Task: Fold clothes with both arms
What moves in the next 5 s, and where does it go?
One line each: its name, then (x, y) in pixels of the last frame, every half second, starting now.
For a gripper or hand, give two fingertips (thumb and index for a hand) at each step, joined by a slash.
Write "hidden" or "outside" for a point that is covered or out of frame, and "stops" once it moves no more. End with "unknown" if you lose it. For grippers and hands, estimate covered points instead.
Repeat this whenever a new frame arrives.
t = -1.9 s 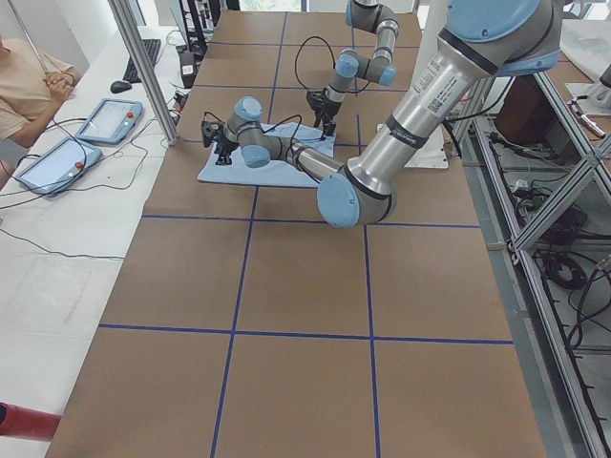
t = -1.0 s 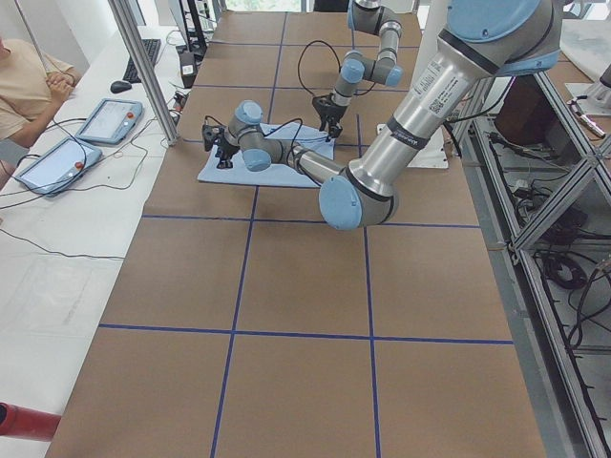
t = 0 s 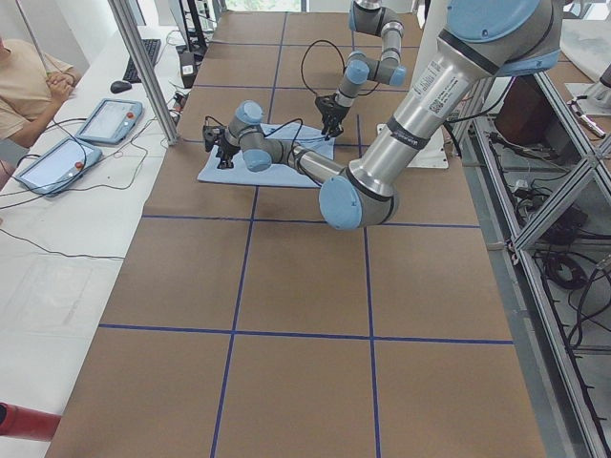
human hand on the left: (52, 77)/(65, 77) (52, 77)/(65, 77) (51, 76)/(64, 76) (48, 75)/(60, 73) (50, 74)/(62, 72) (52, 71)/(64, 69) stops
robot's left gripper: (220, 168)/(218, 158) (220, 168)/(219, 157) (222, 166)/(221, 156) (223, 165)/(221, 154) (223, 163)/(221, 153) (224, 157)/(222, 147) stops
robot's right gripper: (328, 141)/(323, 134) (324, 136)/(324, 136) (326, 127)/(326, 127) (329, 125)/(326, 121) (330, 118)/(325, 110) (311, 126)/(307, 117) (303, 131)/(299, 122) (303, 132)/(301, 126) (304, 129)/(304, 129) (303, 126)/(303, 126) (306, 122)/(305, 120)

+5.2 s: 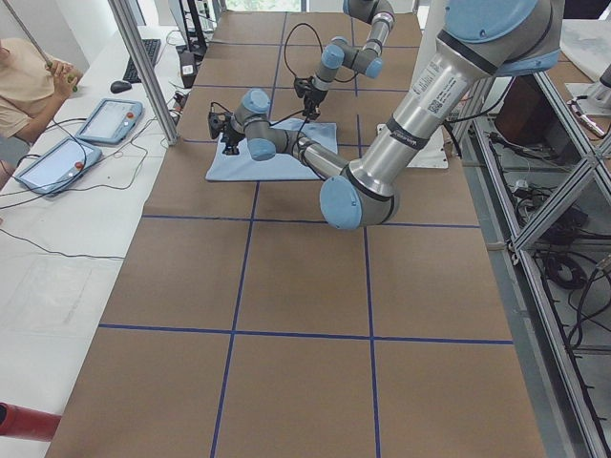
robot's right gripper: (307, 123)/(305, 118) (307, 124)/(307, 114) (310, 126)/(317, 120) (311, 127)/(322, 122) (311, 128)/(323, 123) (313, 130)/(325, 125) (315, 131)/(326, 126) (317, 132)/(325, 128) (320, 133)/(327, 129) (324, 130)/(325, 130) (321, 126)/(322, 126)

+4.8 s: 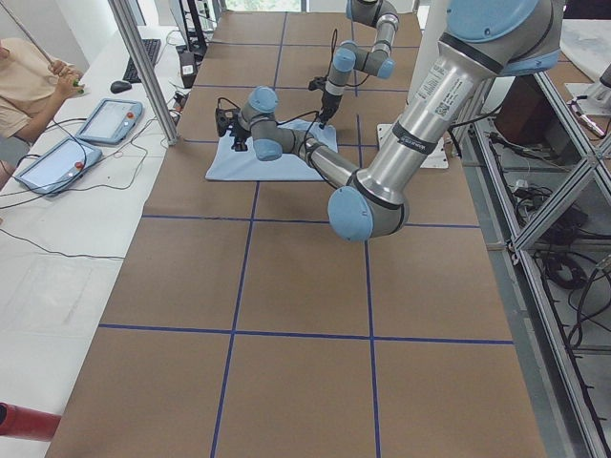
light blue shirt: (275, 151) (278, 150) (280, 148) (282, 148) (282, 148) (283, 148) (283, 148) (283, 148) (288, 144) stops
robot's left gripper: (234, 148)/(232, 137) (240, 144)/(237, 132) (294, 143)/(288, 130) (330, 166)/(323, 152) (339, 171)/(331, 157) (347, 175)/(339, 163) (347, 175)/(341, 165) (344, 169)/(343, 168) (353, 147)/(353, 147) (357, 123)/(357, 123) (324, 112)/(323, 112)
robot's right gripper: (322, 129)/(323, 128) (323, 122)/(323, 122) (327, 122)/(327, 122) (330, 122)/(330, 122) (331, 123)/(331, 122) (331, 123)/(331, 123) (331, 123)/(331, 123) (331, 123)/(331, 122) (343, 116)/(343, 115) (344, 104)/(345, 104) (312, 97)/(313, 97)

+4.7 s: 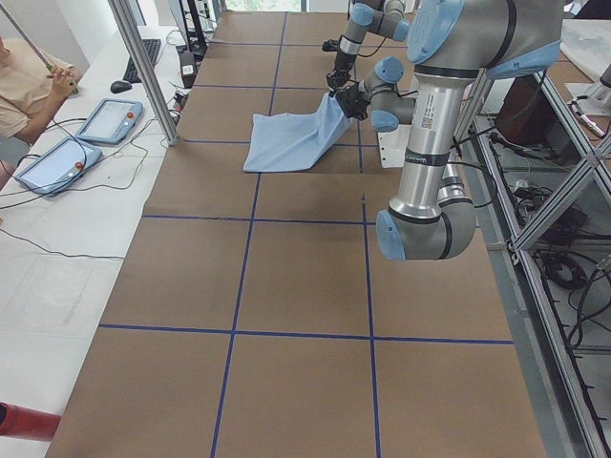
light blue shirt: (295, 138) (287, 141) (280, 143) (276, 145) stops
robot's left gripper: (347, 114)/(346, 114) (311, 117)/(311, 116) (290, 127)/(290, 127) (262, 143)/(262, 143) (220, 167)/(218, 156) (229, 166)/(229, 144) (211, 195)/(220, 173) (165, 241)/(186, 219) (186, 283)/(208, 255) (224, 284)/(243, 255) (241, 287)/(255, 256)
robot's right gripper: (333, 99)/(334, 98) (301, 98)/(301, 98) (276, 107)/(277, 107) (267, 116)/(267, 116) (239, 108)/(248, 105) (238, 95)/(249, 91) (246, 66)/(250, 58) (259, 32)/(262, 24) (275, 20)/(277, 12) (285, 22)/(286, 14) (292, 28)/(292, 19)

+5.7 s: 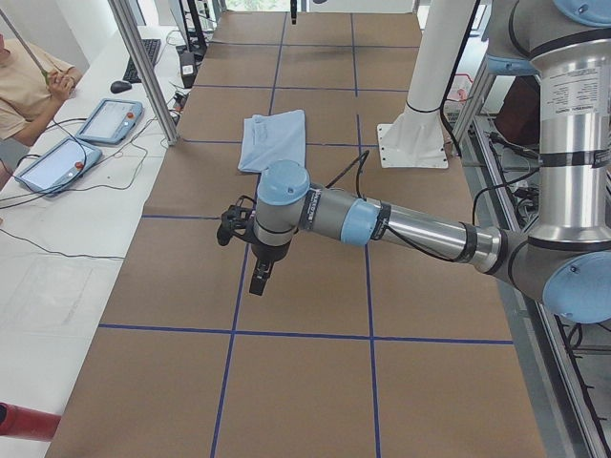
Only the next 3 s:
robot's left gripper: (257, 291)/(269, 259) (262, 291)/(271, 258) (261, 300)/(269, 267) (260, 319)/(268, 285) stops

